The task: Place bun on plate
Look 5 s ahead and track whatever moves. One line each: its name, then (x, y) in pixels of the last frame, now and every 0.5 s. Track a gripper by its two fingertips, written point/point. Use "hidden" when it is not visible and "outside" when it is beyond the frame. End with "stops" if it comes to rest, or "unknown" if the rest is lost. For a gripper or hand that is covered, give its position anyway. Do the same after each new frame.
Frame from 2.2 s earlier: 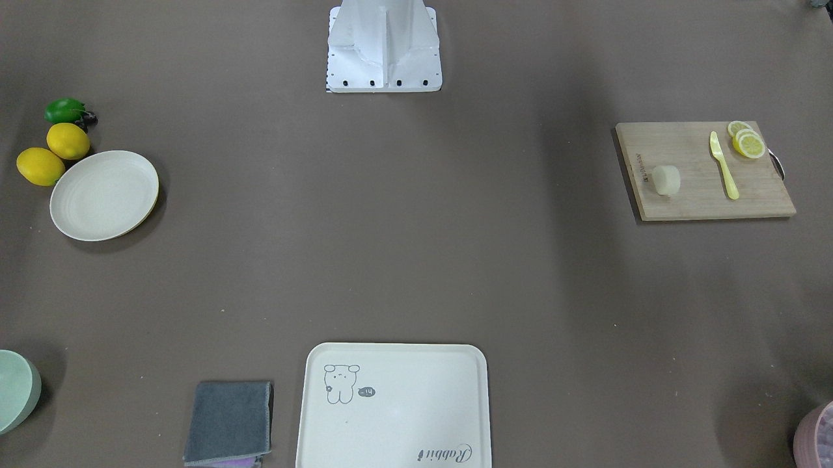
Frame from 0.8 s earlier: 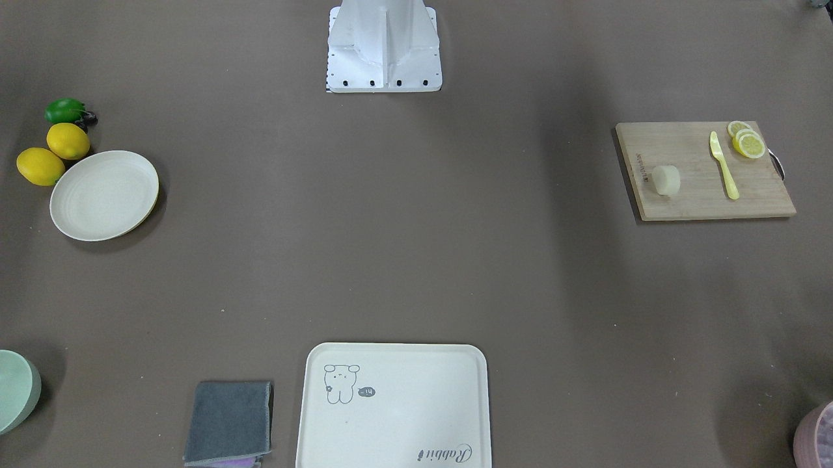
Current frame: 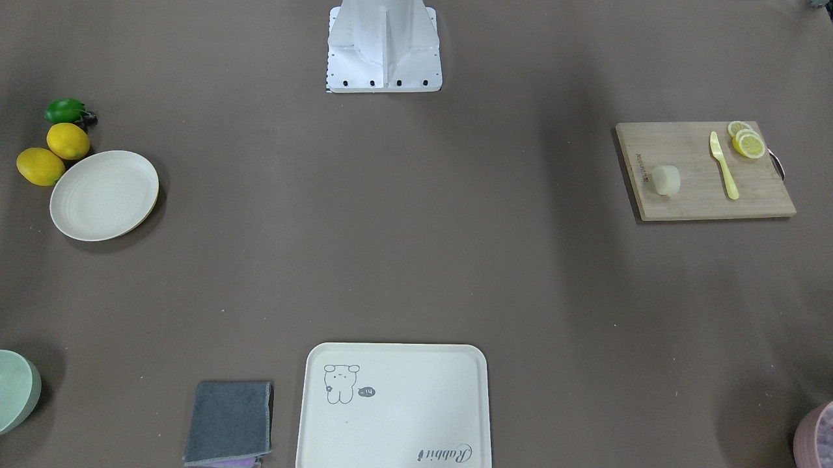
round white plate: (104, 195) (104, 195) (104, 195) (104, 195) (104, 195) (112, 200) (136, 215) (159, 230) (240, 226) (336, 216) (371, 220)
robot's left gripper: outside outside outside outside outside outside outside outside outside outside/(832, 151) (818, 165)/(775, 163)
robot's right gripper: outside outside (8, 223)/outside (61, 220)/(16, 235) (82, 215)/(40, 229) (79, 216)/(59, 223) (66, 223)/(64, 224) (84, 242)/(82, 242) (194, 234)/(192, 235) (298, 214)/(296, 214) (349, 204)/(347, 204)

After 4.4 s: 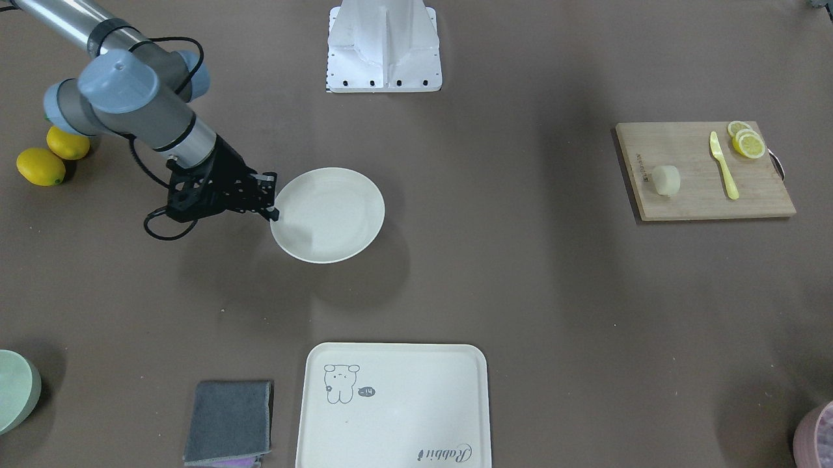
round white plate: (327, 214) (362, 219) (397, 224) (404, 226) stops
robot's left gripper: outside (826, 164)/(783, 162) (800, 167)/(758, 164) (786, 172)/(745, 170) (751, 170)/(712, 169) (713, 167)/(674, 166) (694, 173)/(653, 171) (682, 178)/(641, 176) (681, 179)/(644, 176) (673, 181)/(652, 179) (663, 180)/(659, 179)
robot's right gripper: (276, 219)/(274, 219) (346, 202)/(344, 202) (355, 220)/(353, 220) (360, 228)/(350, 228) (354, 226)/(311, 230) (301, 231)/(255, 236) (259, 231)/(211, 238) (232, 239)/(183, 245) (225, 241)/(176, 247) (210, 246)/(161, 249) (186, 253)/(137, 254)

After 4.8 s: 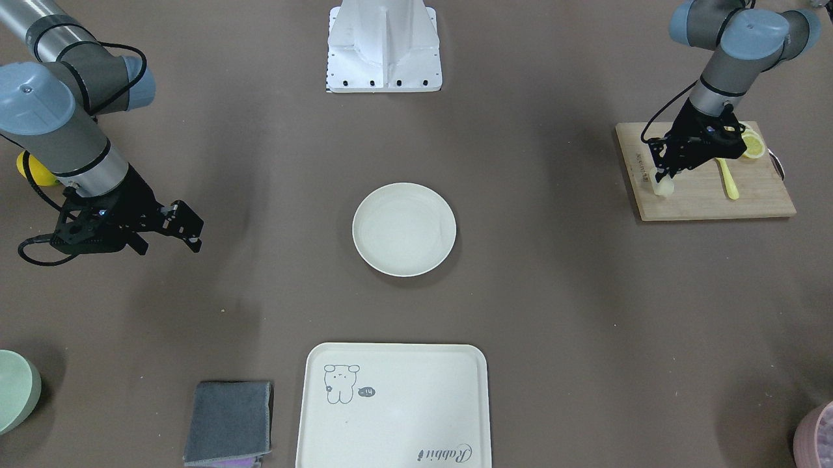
pale steamed bun: (662, 181) (644, 189) (625, 197) (584, 202) (482, 199) (448, 213) (423, 228) (402, 240) stops
robot's left gripper: (667, 182)/(656, 181) (673, 178)/(669, 177) (657, 189)/(653, 189) (591, 204)/(587, 204) (484, 196)/(480, 196) (422, 220)/(419, 220) (416, 228)/(408, 228) (417, 218)/(393, 219) (427, 212)/(401, 211) (556, 225)/(505, 229) (741, 252)/(685, 256)
robot's right gripper: (199, 249)/(149, 252) (171, 255)/(120, 256) (114, 250)/(60, 252) outside outside outside outside outside outside outside outside

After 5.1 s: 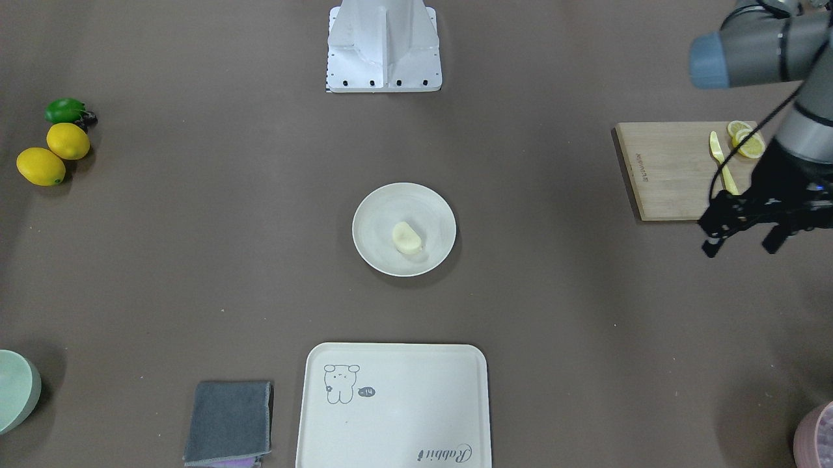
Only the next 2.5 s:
robot's left gripper: (762, 251)/(705, 254) outside outside stops

